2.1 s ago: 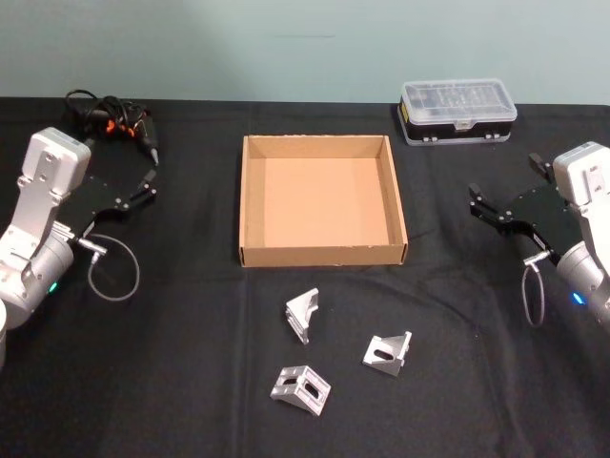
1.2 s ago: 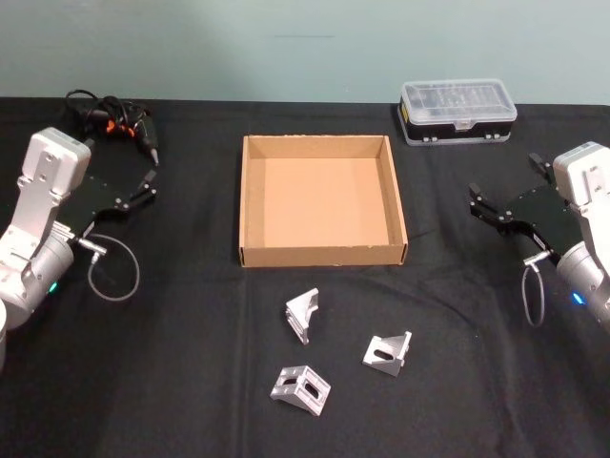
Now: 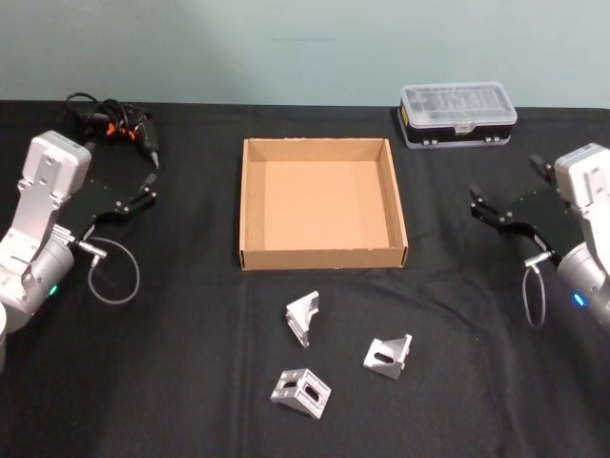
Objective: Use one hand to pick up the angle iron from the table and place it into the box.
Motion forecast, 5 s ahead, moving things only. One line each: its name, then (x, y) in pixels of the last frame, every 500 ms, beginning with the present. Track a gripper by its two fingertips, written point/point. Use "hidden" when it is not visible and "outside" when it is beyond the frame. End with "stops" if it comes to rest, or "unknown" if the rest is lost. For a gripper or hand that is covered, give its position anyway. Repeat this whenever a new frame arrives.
silver angle bracket: (388, 354) (388, 354) (388, 354) (388, 354) (388, 354) (388, 354) (388, 354) (387, 351) (384, 345) (377, 292) (367, 208)
robot's right gripper: (476, 187)/(532, 158) (472, 171)/(530, 139) (460, 216)/(510, 174) (424, 308)/(456, 253) (392, 364)/(418, 304) (392, 381)/(415, 321) (387, 389)/(410, 330) (385, 378)/(402, 336) (387, 361)/(398, 335) (388, 266)/(403, 241) (378, 166)/(395, 143)

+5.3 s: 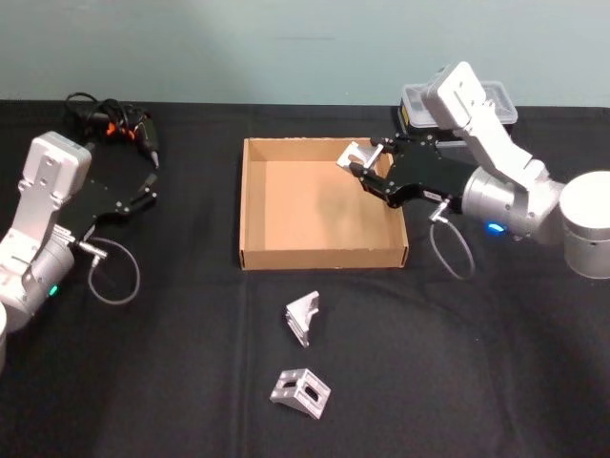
silver angle bracket: (360, 157) (354, 187) (353, 208) (355, 219) stops
robot's right gripper: (355, 167)/(372, 145) (346, 201)/(361, 180) (348, 211)/(366, 187) (343, 218)/(375, 174) (350, 194)/(387, 150) (359, 192)/(400, 141) (352, 292)/(388, 235) (340, 364)/(370, 301) (321, 406)/(345, 338) (299, 424)/(322, 355) (298, 426)/(320, 358)

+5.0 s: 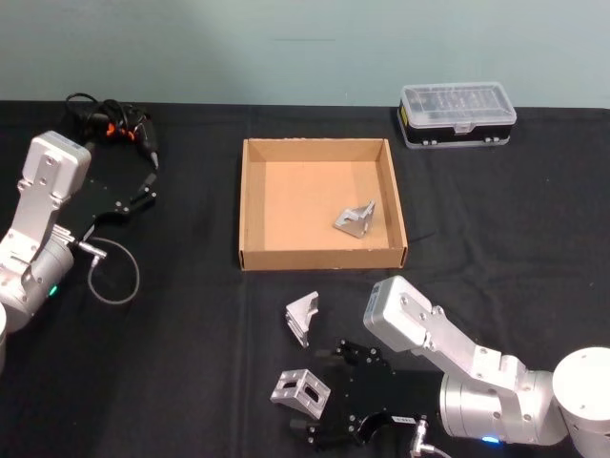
silver angle bracket: (301, 390) (302, 388) (302, 386) (302, 383) (304, 373) (309, 323) (316, 246) (324, 169) (312, 178) (300, 187) (308, 207)
robot's right gripper: (298, 426)/(320, 358) (294, 420)/(318, 356) (293, 411)/(311, 365) (296, 402)/(307, 373) (298, 399)/(309, 370) (297, 378)/(308, 349) (301, 265)/(316, 239) (317, 182)/(334, 160) (299, 187)/(316, 167) (293, 197)/(308, 178) (292, 208)/(314, 183)

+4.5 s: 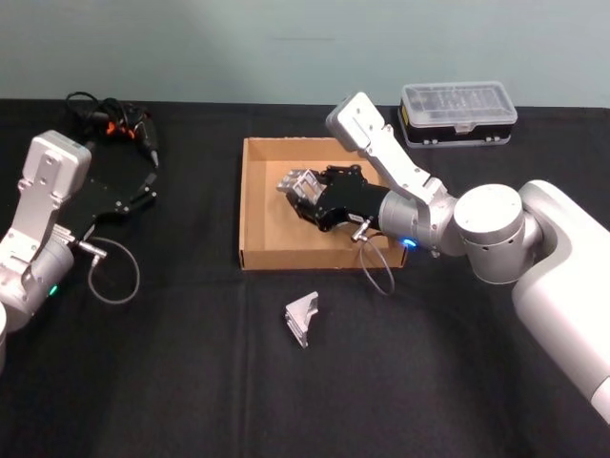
silver angle bracket: (300, 187) (308, 207) stops
robot's right gripper: (293, 197)/(308, 178) (292, 208)/(314, 183) (288, 215)/(323, 174) (295, 197)/(333, 158) (314, 186)/(359, 142) (320, 274)/(363, 223) (321, 344)/(361, 290) (305, 372)/(343, 317) (283, 367)/(320, 314) stops

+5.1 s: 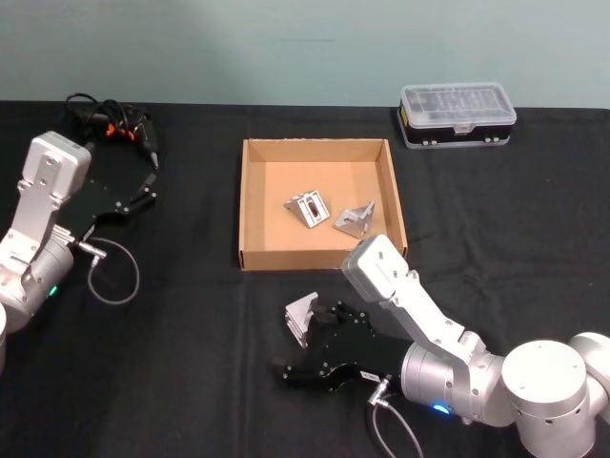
silver angle bracket: (302, 316) (296, 314) (290, 313) (286, 297) (292, 221) (304, 182) (297, 207) (299, 238) (301, 241) stops
robot's right gripper: (278, 364)/(315, 313) (282, 349)/(307, 315) (288, 337)/(297, 326) (291, 330)/(295, 325) (291, 254)/(295, 249) (315, 196)/(320, 191) (293, 214)/(297, 210) (286, 225)/(303, 207) (288, 215)/(326, 179) (364, 166)/(417, 131) (448, 183)/(506, 156)

